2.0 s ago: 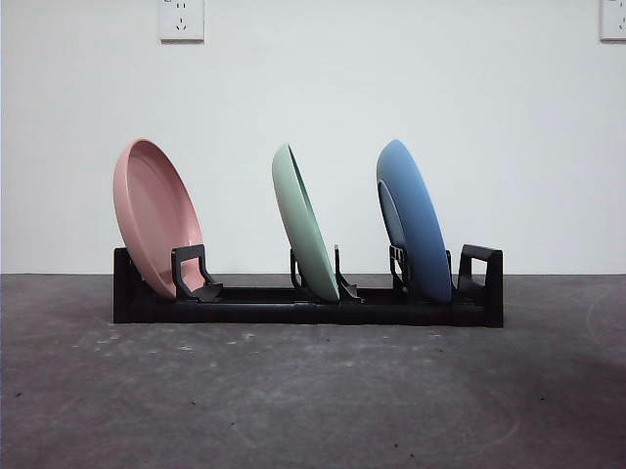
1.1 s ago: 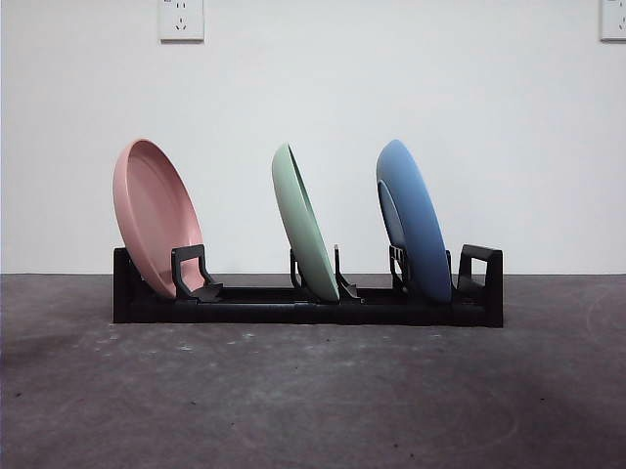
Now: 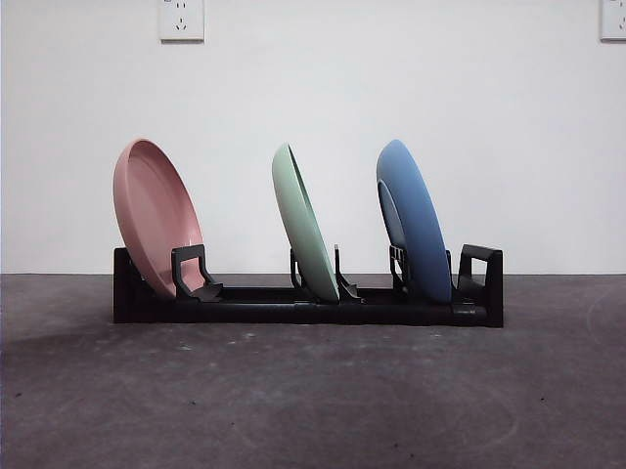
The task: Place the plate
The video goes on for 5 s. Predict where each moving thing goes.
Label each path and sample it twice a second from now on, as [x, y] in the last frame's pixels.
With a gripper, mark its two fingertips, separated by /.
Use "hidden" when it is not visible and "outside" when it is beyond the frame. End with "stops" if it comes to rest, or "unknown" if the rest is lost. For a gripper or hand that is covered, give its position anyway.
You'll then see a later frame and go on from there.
blue plate: [415, 221] [415, 221] [415, 221] [415, 221] [415, 221] [415, 223] [408, 176] [464, 69] [548, 93] [446, 219] [384, 355]
left gripper: outside [111, 27]/[131, 2] [86, 59]/[103, 0] [33, 13]/[46, 0] outside outside outside outside outside outside outside
right gripper: outside outside [509, 0]/[547, 60] [408, 44]/[455, 114] [371, 107]/[409, 154] [379, 145]/[394, 156] [386, 101]/[397, 101] outside outside [354, 161]/[375, 151] [281, 382]/[299, 348]

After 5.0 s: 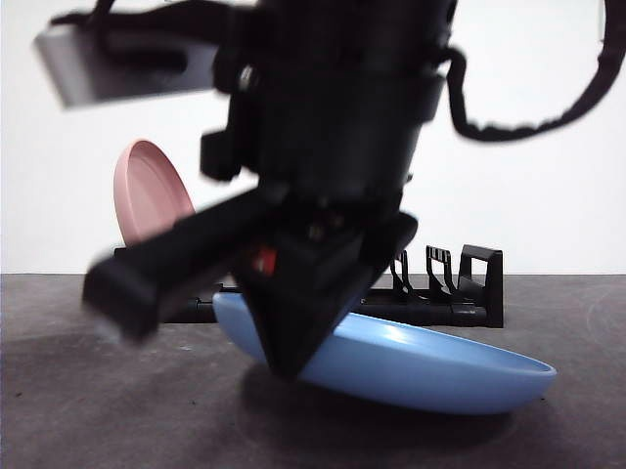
blue plate: [384, 354] [374, 389] stops
pink plate: [158, 219] [158, 219] [158, 219] [158, 219] [158, 219] [158, 219] [158, 219] [158, 219] [158, 219] [155, 201] [154, 138]
left gripper: outside outside outside [33, 70]/[90, 21] [64, 92]/[148, 108] [101, 109]/[159, 158] [114, 129]/[155, 168] [129, 139]/[147, 156] [133, 140]/[140, 147] [136, 120]/[144, 128] [142, 72]/[151, 82]
right gripper: [285, 378]/[298, 347] [208, 458]/[316, 372] [254, 0]/[331, 45] outside outside outside outside outside outside outside outside

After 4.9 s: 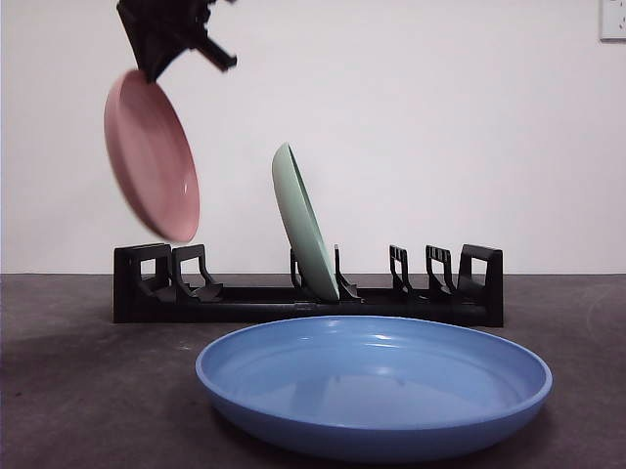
pink plate: [152, 155] [159, 93] [175, 34] [237, 4] [276, 21] [319, 151] [363, 293] [369, 345] [371, 366] stops
left gripper: [142, 72]/[151, 82] outside outside outside outside [235, 159]/[245, 158] [245, 211]/[255, 209] [239, 257]/[274, 239] [210, 190]/[268, 147] [113, 51]/[176, 29] outside

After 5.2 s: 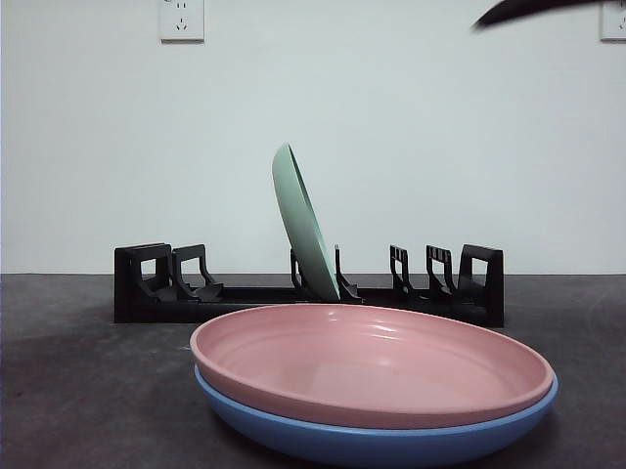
green plate: [304, 223] [304, 223] [304, 223] [304, 223] [302, 222] [296, 185] [321, 82] [381, 39] [415, 32] [410, 78] [387, 206]
right gripper: [421, 0]/[474, 25] [302, 33]/[356, 111] [267, 80]/[314, 135] [261, 136]/[297, 167] [271, 152]/[281, 158] [267, 111]/[275, 114] [279, 5]/[288, 7] outside outside outside [278, 157]/[296, 145]

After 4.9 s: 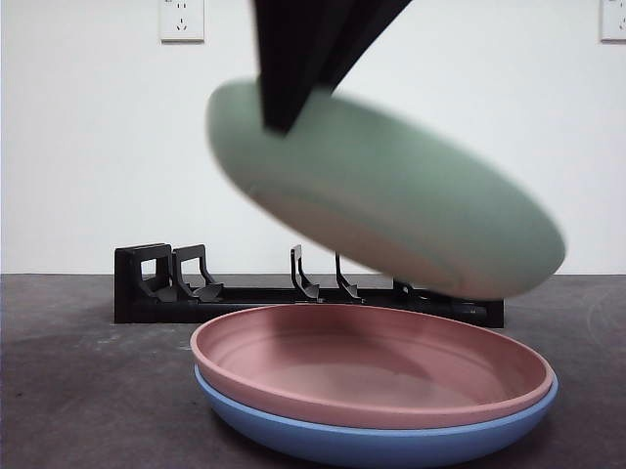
green plate: [385, 191] [397, 319] [375, 342] [371, 353] stops
right gripper: [277, 133]/[295, 122] [283, 326]/[301, 309] [261, 278]/[314, 265] [295, 74]/[421, 93] outside outside outside outside outside outside outside

